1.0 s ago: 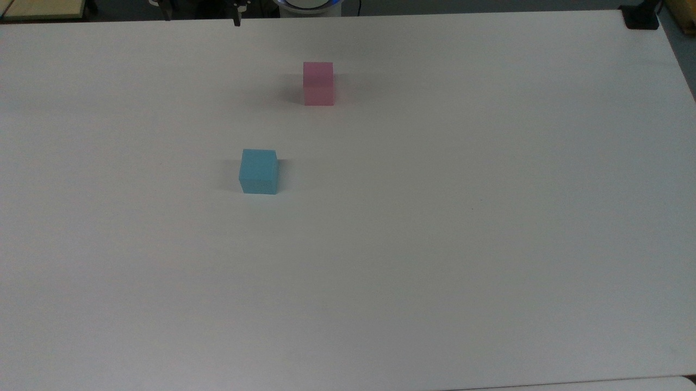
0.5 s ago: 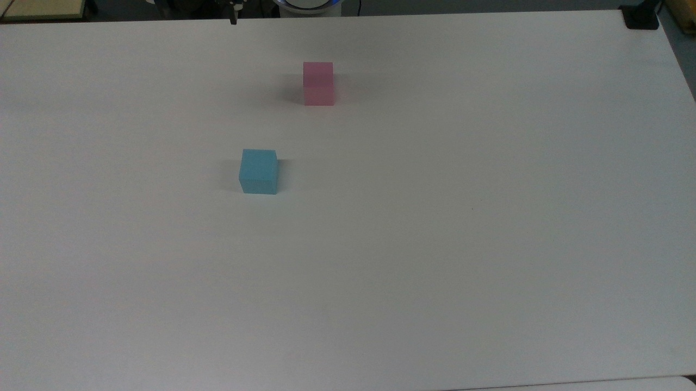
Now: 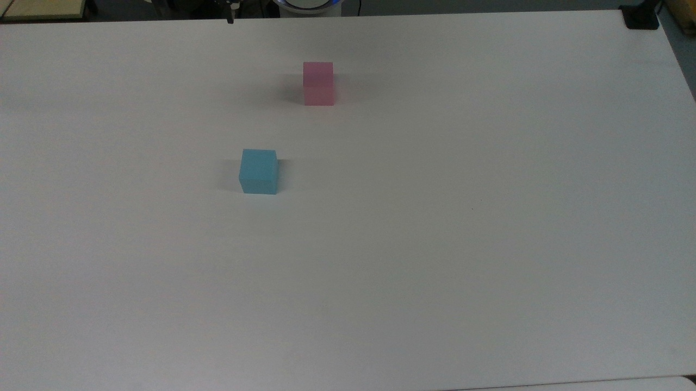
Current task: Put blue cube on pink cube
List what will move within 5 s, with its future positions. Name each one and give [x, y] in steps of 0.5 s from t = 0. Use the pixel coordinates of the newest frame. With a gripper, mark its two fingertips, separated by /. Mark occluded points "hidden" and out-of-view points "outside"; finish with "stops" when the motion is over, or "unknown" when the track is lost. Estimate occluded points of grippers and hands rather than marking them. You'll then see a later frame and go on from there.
blue cube: [259, 172] [259, 172] [259, 172] [259, 172] [259, 172] [251, 171] [226, 140] [217, 101] [282, 20] [315, 15] [324, 45]
gripper: [166, 13]/[228, 20] [184, 56]/[242, 60] [215, 126]/[265, 129] [240, 157]/[287, 161] [238, 169]/[283, 173] [246, 174]/[275, 176] [210, 139]/[245, 144] [199, 103]/[237, 109] [266, 17]/[303, 19] [302, 4]/[334, 3] [310, 54]/[339, 55]

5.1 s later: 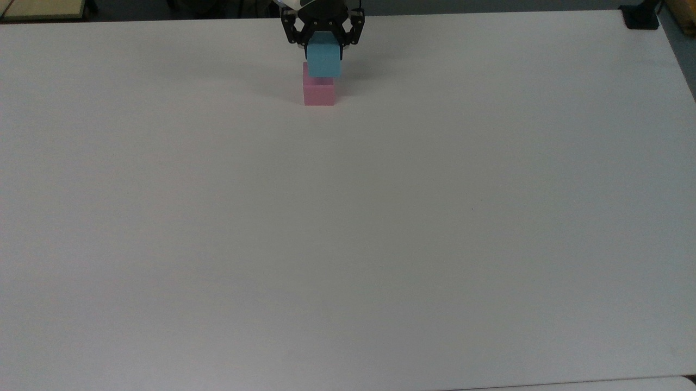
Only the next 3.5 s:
gripper: [310, 57]/[339, 58] [310, 69]/[338, 70] [307, 70]/[336, 70] [306, 67]/[334, 67] [294, 64]/[338, 63] [283, 24]/[332, 24] outside [247, 35]/[308, 36]

